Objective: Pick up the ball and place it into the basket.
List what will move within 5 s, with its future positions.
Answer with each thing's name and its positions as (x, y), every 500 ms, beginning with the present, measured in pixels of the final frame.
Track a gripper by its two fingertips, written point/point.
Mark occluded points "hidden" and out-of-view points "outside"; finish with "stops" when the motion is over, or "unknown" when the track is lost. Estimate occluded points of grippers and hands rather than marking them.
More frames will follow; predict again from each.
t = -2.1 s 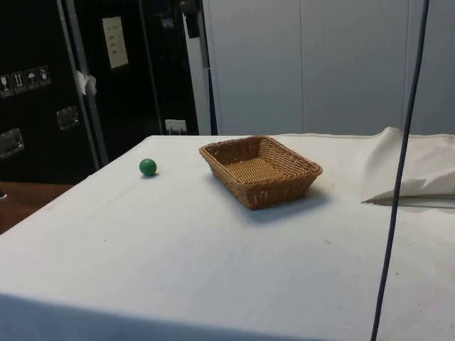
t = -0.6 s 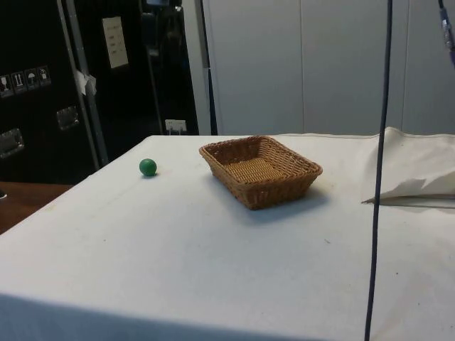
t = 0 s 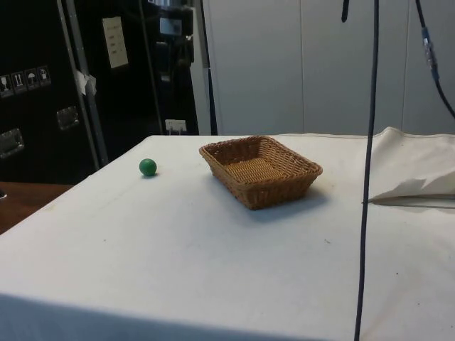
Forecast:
green ball: (148, 168) (148, 168) (148, 168) (148, 168) (148, 168) (148, 168) (150, 167) (153, 166) (156, 165) stops
black two-finger gripper: (166, 90)/(184, 77) (167, 112)/(183, 99) (167, 131)/(182, 118) (159, 144)/(175, 131) (148, 153)/(167, 140) (138, 161)/(158, 148) (136, 164)/(154, 153) (138, 164)/(152, 155) (140, 164)/(150, 157) (140, 162)/(151, 154) (137, 158)/(154, 148)

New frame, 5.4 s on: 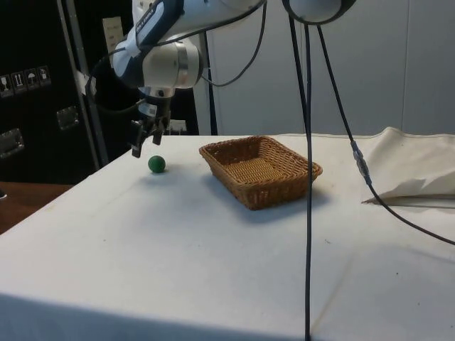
green ball: (157, 164) (157, 164) (157, 162) (156, 151) (161, 132) (172, 116) (187, 109) (204, 111) (221, 112) (239, 136) (239, 163)
black two-finger gripper: (136, 156)/(156, 143) (146, 172)/(164, 160) (152, 169)/(161, 162) (152, 158)/(161, 151) (156, 139)/(165, 133) (166, 123)/(176, 117) (182, 116)/(191, 110) (200, 117)/(207, 111) (218, 118)/(223, 112) (237, 143)/(242, 136) (244, 154)/(254, 140)

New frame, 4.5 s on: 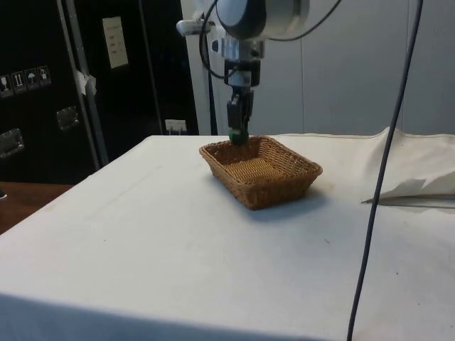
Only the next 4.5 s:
green ball: (239, 136) (239, 163) (232, 156) stops
black two-finger gripper: (237, 143)/(242, 136) (244, 154)/(254, 140) (235, 147)/(247, 134) (215, 132)/(227, 120) (197, 125)/(211, 113) (183, 119)/(196, 107) (173, 112)/(186, 99) (160, 107)/(173, 95) (151, 111)/(166, 99) (152, 113)/(168, 101)

